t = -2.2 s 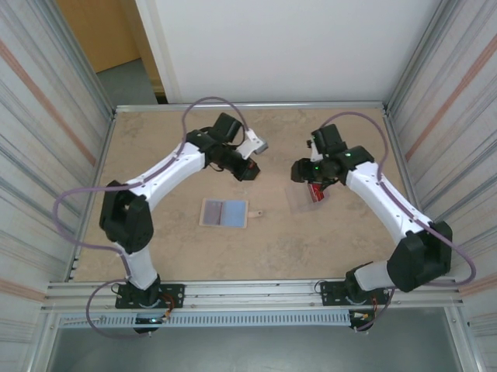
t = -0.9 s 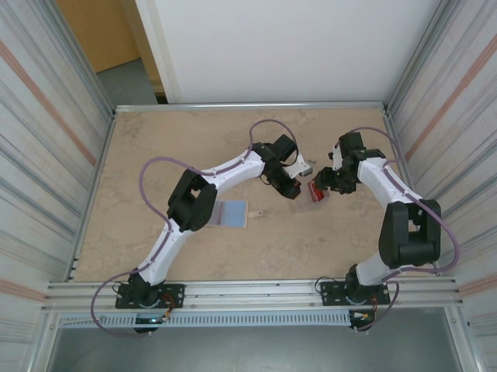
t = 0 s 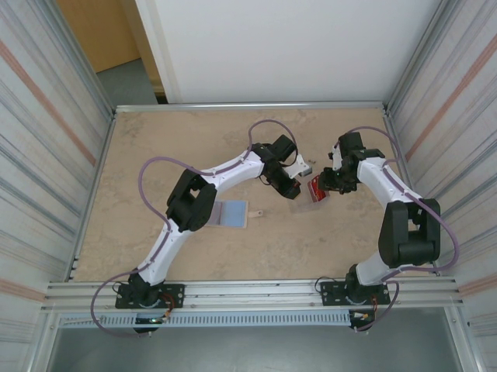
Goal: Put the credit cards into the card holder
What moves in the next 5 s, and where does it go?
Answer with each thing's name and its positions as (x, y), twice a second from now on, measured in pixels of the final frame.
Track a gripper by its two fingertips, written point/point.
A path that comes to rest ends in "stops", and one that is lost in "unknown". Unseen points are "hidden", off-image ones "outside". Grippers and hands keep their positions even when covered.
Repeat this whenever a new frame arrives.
red credit card: (316, 189) (316, 189) (316, 189) (316, 188) (315, 182) (303, 171) (267, 167) (241, 167) (237, 168) (239, 178) (239, 196)
robot's left gripper: (297, 198)/(297, 198) (297, 198)/(297, 198) (297, 198)/(297, 198) (297, 198)/(297, 198) (296, 197)/(297, 197) (272, 175)/(276, 179) (224, 164)/(232, 169) (232, 166)/(233, 171) (233, 169)/(233, 170) (230, 169)/(230, 172) (207, 191)/(207, 191)
robot's right gripper: (322, 187)/(332, 188) (323, 187)/(327, 187) (323, 187)/(324, 187) (323, 186)/(323, 186) (321, 184)/(321, 184) (313, 170)/(313, 170) (268, 171)/(268, 171) (249, 166)/(249, 166) (243, 169)/(245, 169) (242, 172)/(242, 172) (244, 197)/(244, 197)

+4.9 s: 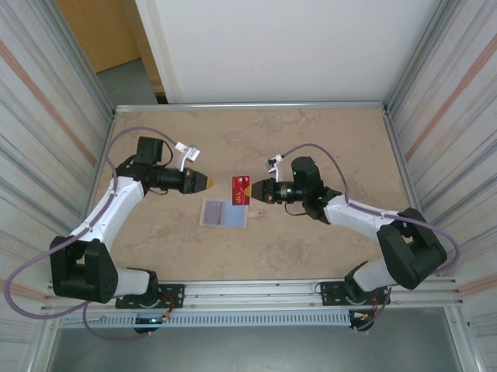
red credit card: (241, 191) (232, 207) (229, 214) (229, 217) (229, 220) (228, 220) (227, 221) stops
robot's left gripper: (211, 182)/(213, 183) (202, 203)/(203, 203) (204, 210)/(204, 210) stops
robot's right gripper: (245, 192)/(245, 192) (236, 208)/(236, 208) (232, 213)/(232, 213) (232, 216)/(232, 216) (232, 220)/(232, 220) (232, 221)/(232, 221) (232, 218)/(232, 218) (231, 222)/(231, 222) stops

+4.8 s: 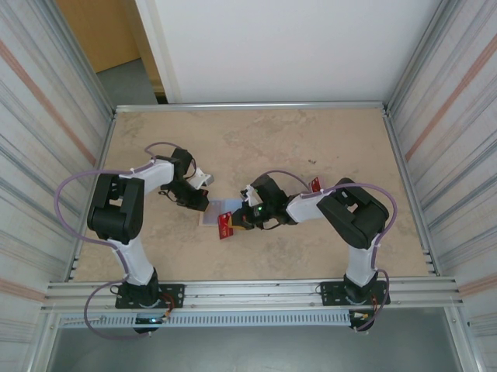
red credit card: (225, 226) (226, 220) (225, 216) (224, 212) stops
robot's right gripper: (229, 224)/(229, 224) (230, 220)/(230, 220) (229, 215)/(229, 215) (228, 210)/(228, 210) (225, 211)/(225, 211) (224, 212)/(224, 212) (223, 212)/(223, 212) (221, 211)/(221, 211) (223, 211)/(224, 211) (226, 212)/(230, 214) (224, 213)/(230, 214)

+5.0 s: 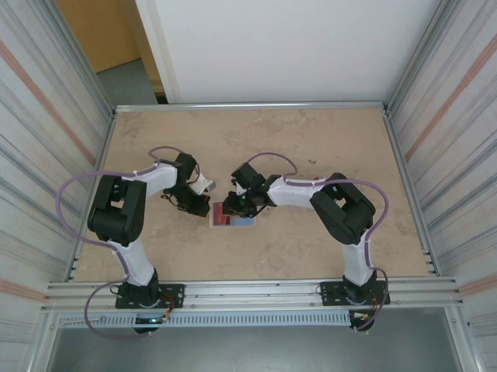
robot's left gripper: (207, 216)/(208, 216) (208, 216)/(208, 216) (208, 216)/(208, 216) (195, 196)/(202, 200) (216, 197)/(223, 202) (237, 210)/(244, 218) (236, 212)/(240, 217) (237, 213)/(239, 216) (236, 215)/(238, 216) (234, 214)/(237, 216) (224, 202)/(229, 205)
robot's right gripper: (224, 213)/(230, 214) (225, 214)/(231, 214) (221, 211)/(227, 211) (238, 199)/(248, 199) (254, 207)/(264, 207) (267, 208)/(276, 210) (267, 209)/(275, 212) (257, 208)/(261, 210) (249, 211)/(253, 214) (244, 214)/(248, 216) (240, 213)/(245, 216)

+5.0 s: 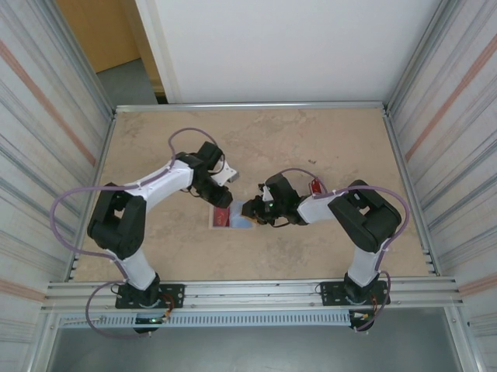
robot's left gripper: (223, 202)/(228, 205) (208, 204)/(214, 206) (203, 197)/(210, 200) (203, 196)/(208, 198) (218, 183)/(222, 185) (271, 181)/(271, 182) (298, 190)/(298, 190) (299, 200)/(299, 201) stops
robot's right gripper: (240, 213)/(245, 216) (235, 213)/(240, 215) (217, 211)/(223, 214) (215, 215)/(221, 218) (244, 193)/(253, 194) (303, 181)/(320, 183) (322, 180)/(339, 182) (320, 184)/(337, 185) (318, 187)/(334, 189) stops

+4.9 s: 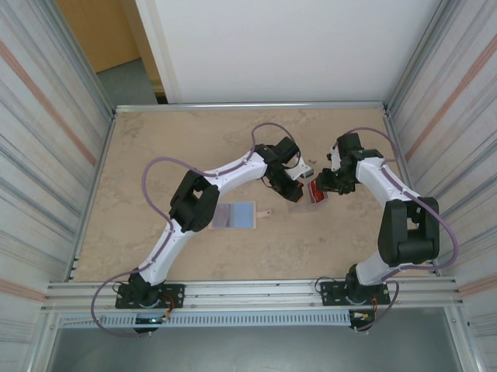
red credit card: (316, 191) (317, 190) (317, 189) (316, 187) (310, 183) (283, 176) (255, 169) (238, 174) (226, 181) stops
robot's left gripper: (299, 201)/(299, 201) (298, 201)/(298, 201) (298, 201)/(299, 201) (298, 201)/(298, 201) (283, 193)/(287, 196) (241, 172)/(252, 179) (214, 169)/(221, 177) (220, 172)/(221, 179) (221, 174)/(221, 177) stops
robot's right gripper: (320, 188)/(331, 189) (321, 187)/(328, 188) (323, 187)/(325, 188) (322, 187)/(322, 187) (319, 180)/(319, 180) (294, 173)/(294, 173) (258, 169)/(258, 169) (246, 172)/(246, 172) (232, 179)/(232, 179) (230, 178)/(231, 178) (227, 182)/(227, 182)

